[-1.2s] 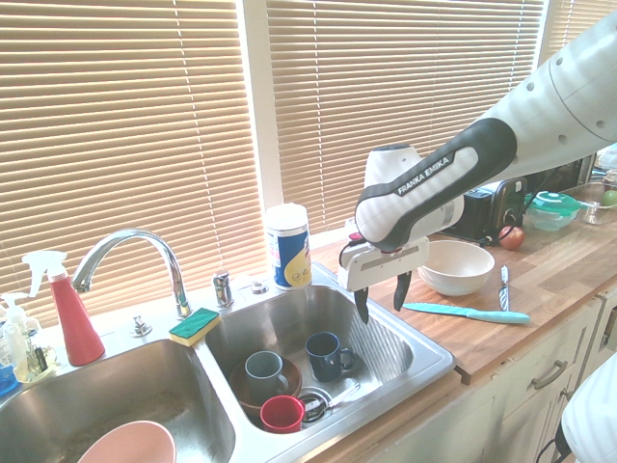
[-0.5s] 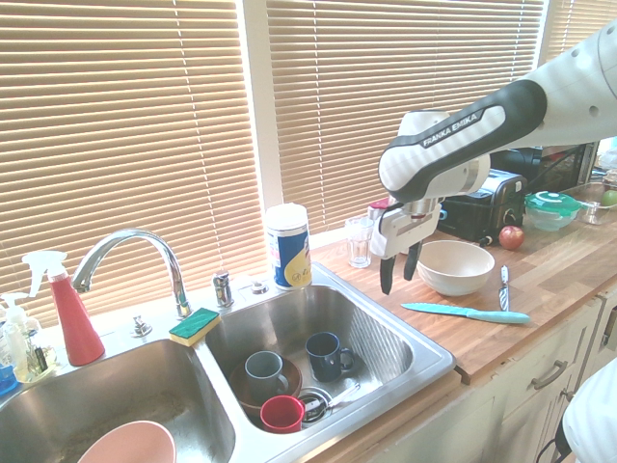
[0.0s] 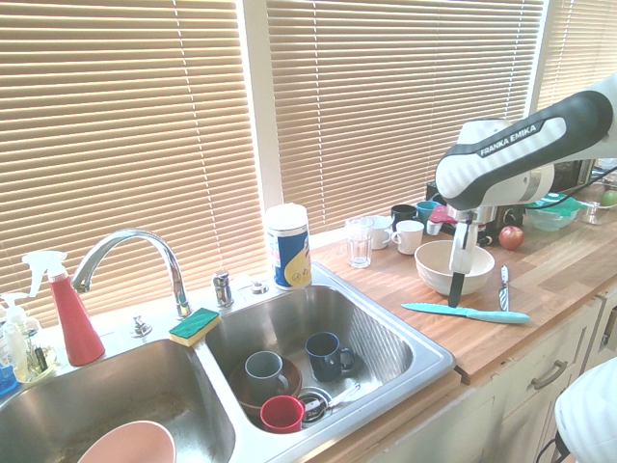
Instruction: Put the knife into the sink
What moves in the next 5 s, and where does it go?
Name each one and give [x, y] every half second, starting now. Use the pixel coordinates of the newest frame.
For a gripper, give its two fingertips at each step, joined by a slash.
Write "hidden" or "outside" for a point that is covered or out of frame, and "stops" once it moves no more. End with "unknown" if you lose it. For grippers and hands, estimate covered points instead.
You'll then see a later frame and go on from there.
turquoise knife: [467, 313] [467, 313] [467, 313] [467, 313] [467, 313] [465, 313] [465, 314] [466, 315] [466, 310] [452, 292] [415, 290]
robot gripper: [452, 307]/[456, 287] [473, 313]/[473, 292] [493, 318]/[490, 296] [484, 325]/[482, 302] [476, 331]/[474, 307] [472, 331]/[472, 311] [476, 327]/[476, 314] [479, 323]/[479, 318] [478, 318]/[479, 313] [464, 300]/[466, 295] [426, 298]/[429, 293]

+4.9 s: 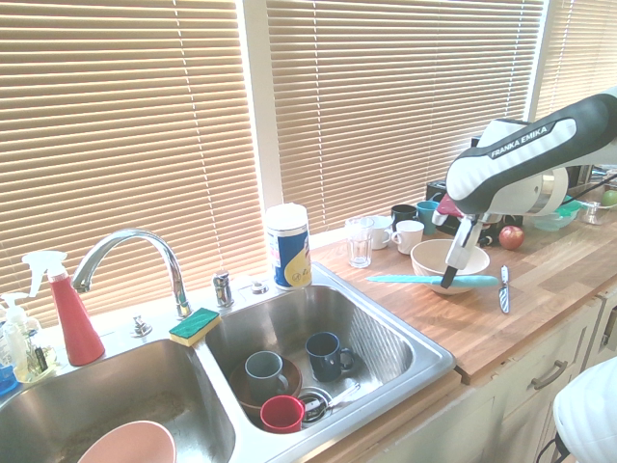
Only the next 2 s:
turquoise knife: [433, 280] [367, 317] [332, 344] [318, 362] [314, 375]
robot gripper: [444, 287]/[446, 283] [376, 326]/[380, 321] [338, 353]/[343, 348] [323, 372]/[328, 367] [325, 390]/[329, 384]

